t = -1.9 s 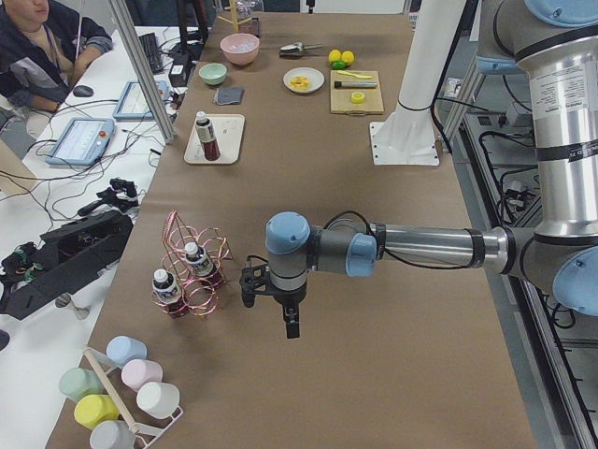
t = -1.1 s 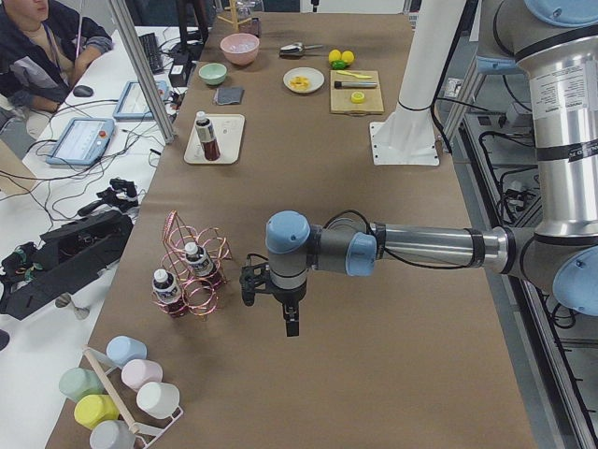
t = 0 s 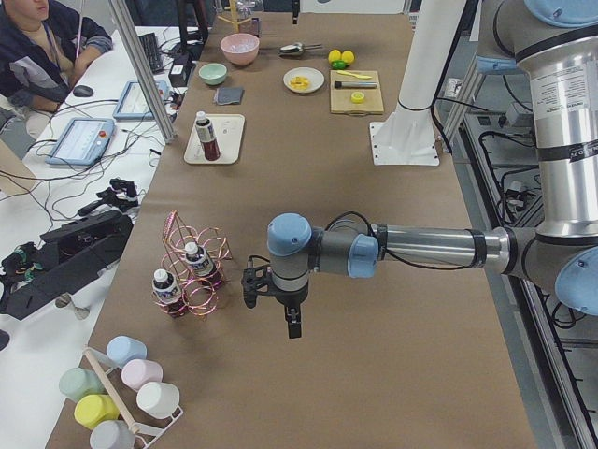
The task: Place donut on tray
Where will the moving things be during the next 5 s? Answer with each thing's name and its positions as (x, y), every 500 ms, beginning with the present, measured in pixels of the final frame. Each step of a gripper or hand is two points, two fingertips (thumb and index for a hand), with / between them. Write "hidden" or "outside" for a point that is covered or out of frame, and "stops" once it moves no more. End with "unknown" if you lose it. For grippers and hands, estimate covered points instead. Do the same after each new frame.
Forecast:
white round plate: (304, 80) (304, 80) (304, 80) (304, 80) (303, 81) (300, 82) (297, 83) (286, 85) (259, 91) (243, 102) (231, 113)
yellow donut: (299, 82) (299, 82) (299, 82) (299, 82) (298, 83) (295, 84) (292, 86) (280, 89) (253, 94) (237, 104) (224, 115)
left gripper (far arm): (294, 24)/(295, 22) (296, 45)/(296, 42) (297, 65)/(297, 61) (299, 71)/(300, 68) (300, 74)/(301, 71) (298, 73)/(299, 71) (296, 72)/(297, 70) (288, 74)/(289, 73) (267, 81)/(269, 79) (254, 92)/(256, 90) (243, 104)/(245, 102)

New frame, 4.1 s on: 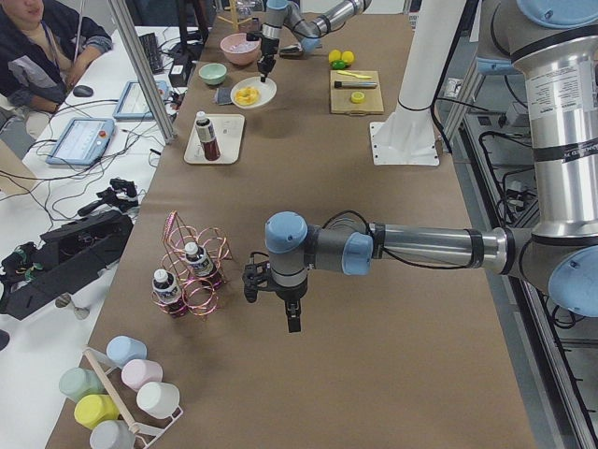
white round plate: (253, 93) (241, 104) (228, 116) (219, 124) (218, 127) stops
yellow donut: (247, 95) (234, 107) (221, 118) (213, 126) stops
left gripper (far arm): (263, 82)/(264, 80) (251, 94)/(254, 92) (240, 106)/(243, 104) (233, 113)/(237, 111) (232, 111)/(242, 107) (234, 105)/(248, 100) (246, 87)/(258, 81) (263, 57)/(271, 50) outside outside outside

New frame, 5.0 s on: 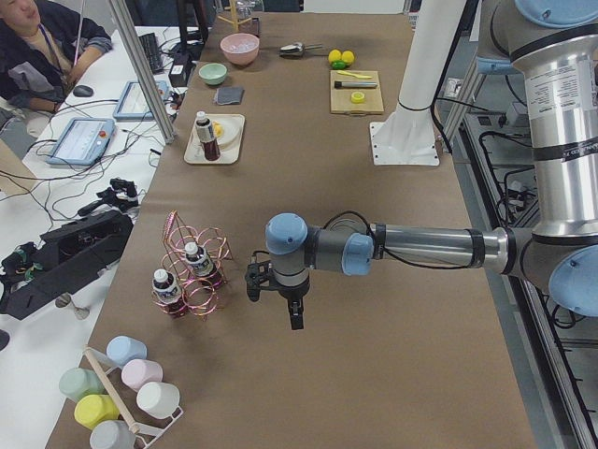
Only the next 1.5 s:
human hand on the left: (55, 104)/(56, 110) (58, 101)/(59, 107) (62, 98)/(61, 105) (64, 95)/(64, 102)

